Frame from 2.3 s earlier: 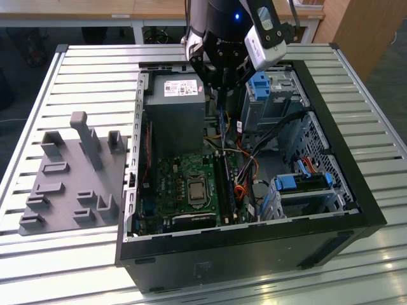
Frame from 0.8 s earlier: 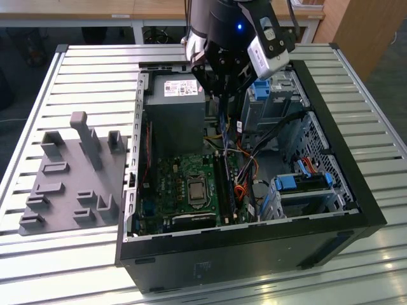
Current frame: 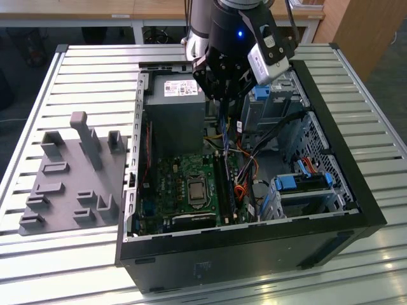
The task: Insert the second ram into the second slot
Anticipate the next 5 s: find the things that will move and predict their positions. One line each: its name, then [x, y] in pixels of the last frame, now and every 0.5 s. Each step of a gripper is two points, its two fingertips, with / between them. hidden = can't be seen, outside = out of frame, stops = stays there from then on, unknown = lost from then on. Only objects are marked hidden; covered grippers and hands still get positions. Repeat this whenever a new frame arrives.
RAM stick: [225, 133] [224, 136] [224, 138] [224, 140] [224, 143] [224, 145] [223, 146] [223, 147] stops
black robot gripper: [221, 123]/[226, 123] [221, 126]/[226, 126] [221, 128]/[225, 128] [221, 131]/[225, 131] [221, 134]/[225, 134] [221, 135]/[225, 135] [220, 137]/[225, 137] [220, 138]/[225, 138] [220, 139]/[225, 139] stops

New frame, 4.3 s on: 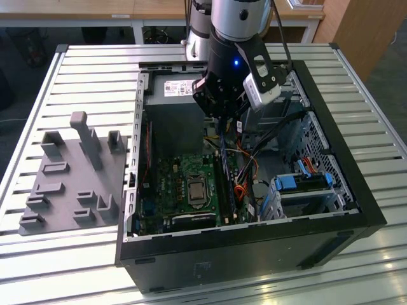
RAM stick: [223, 149] [223, 149] [223, 151] [223, 151] [222, 152] [222, 152] [222, 154] [221, 155] [221, 157] stops
black robot gripper: [220, 140]/[225, 140] [220, 141]/[224, 141] [219, 142]/[224, 142] [219, 143]/[224, 143] [219, 144]/[224, 144] [219, 145]/[223, 145] [219, 146]/[223, 146] [218, 148]/[223, 148] [218, 149]/[223, 149] stops

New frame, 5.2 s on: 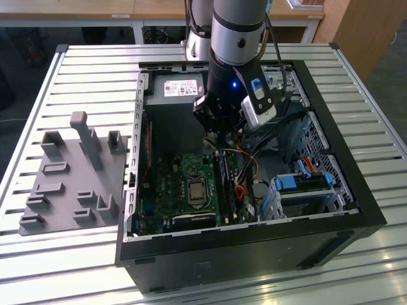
RAM stick: [221, 160] [221, 161] [221, 163] [221, 166] [221, 168] [221, 169] [221, 171] [221, 172] [221, 173] stops
black robot gripper: [219, 152]/[223, 152] [219, 154]/[223, 154] [219, 155]/[223, 155] [218, 159]/[222, 159] [218, 161]/[222, 161] [218, 162]/[222, 162] [218, 164]/[222, 164] [218, 165]/[222, 165] [218, 166]/[222, 166] stops

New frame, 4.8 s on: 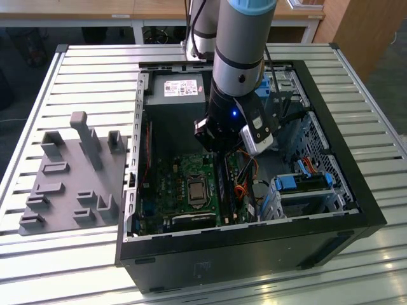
black robot gripper: [218, 168]/[222, 168] [219, 170]/[222, 170] [219, 171]/[223, 171] [219, 172]/[223, 172] [219, 173]/[223, 173] [219, 173]/[223, 173] [219, 174]/[223, 174] [219, 175]/[223, 175] stops

